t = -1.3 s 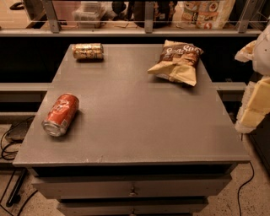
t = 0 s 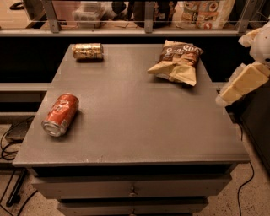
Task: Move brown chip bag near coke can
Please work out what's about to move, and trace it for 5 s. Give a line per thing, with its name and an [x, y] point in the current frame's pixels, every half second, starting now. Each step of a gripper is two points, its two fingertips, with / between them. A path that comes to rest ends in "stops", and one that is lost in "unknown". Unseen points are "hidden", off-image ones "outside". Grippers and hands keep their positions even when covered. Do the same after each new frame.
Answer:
brown chip bag: [178, 63] [178, 63] [178, 63] [177, 63] [177, 63] [176, 62] [174, 62] [170, 62] [161, 63] [152, 64] [145, 65]
robot gripper: [220, 102]/[240, 41] [215, 100]/[238, 45] [202, 93]/[228, 48] [187, 87]/[214, 52] [177, 85]/[201, 54] [167, 83]/[189, 57] [167, 77]/[180, 62] [170, 69]/[173, 63] [164, 64]/[167, 59] [155, 62]/[158, 57] [148, 63]/[151, 57]

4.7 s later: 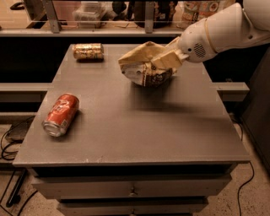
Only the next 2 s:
brown chip bag: [149, 64] [139, 68] [124, 78] [107, 95] [103, 103]
robot gripper: [152, 62]/[156, 56] [143, 66]/[147, 60] [129, 75]/[132, 69] [114, 97]/[116, 87] [108, 116]/[108, 98]

